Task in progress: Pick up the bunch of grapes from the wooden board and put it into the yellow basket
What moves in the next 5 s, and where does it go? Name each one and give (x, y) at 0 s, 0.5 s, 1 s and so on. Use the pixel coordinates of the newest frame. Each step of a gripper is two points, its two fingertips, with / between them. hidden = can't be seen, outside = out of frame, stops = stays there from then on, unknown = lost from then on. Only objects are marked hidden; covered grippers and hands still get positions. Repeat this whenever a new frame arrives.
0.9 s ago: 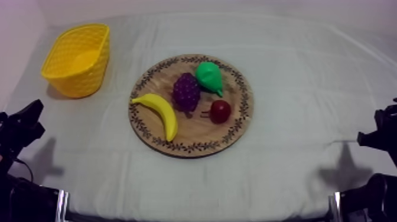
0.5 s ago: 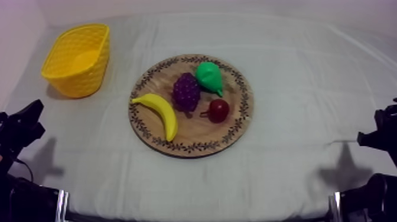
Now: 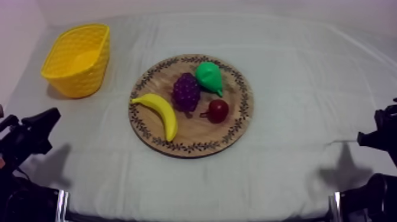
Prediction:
purple bunch of grapes: (187, 93) (187, 93) (187, 93) (187, 93) (187, 93) (187, 93) (187, 93) (187, 93) (187, 94) (184, 71) (163, 41)
robot's left gripper: (58, 116)/(58, 116) (66, 95)/(66, 95) (109, 47)/(109, 47) (173, 33)/(173, 33) (168, 44)/(189, 44) (158, 61)/(201, 66) (159, 81)/(201, 90) (166, 87)/(205, 97) (170, 90)/(202, 98) (170, 84)/(197, 92) (155, 34)/(186, 38)

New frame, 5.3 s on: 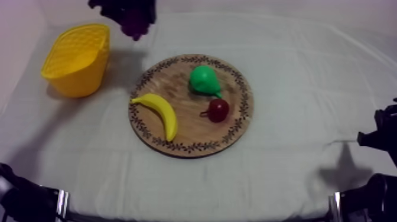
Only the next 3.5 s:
purple bunch of grapes: (134, 21) (79, 21) (59, 26) (68, 40) (78, 59) (79, 68) stops
robot's left gripper: (122, 25)/(151, 26) (61, 25)/(85, 21) (47, 29)/(71, 24) (59, 47)/(83, 44) (62, 60)/(93, 55) (55, 49)/(78, 45) (44, 64)/(47, 63) (40, 87)/(40, 87)

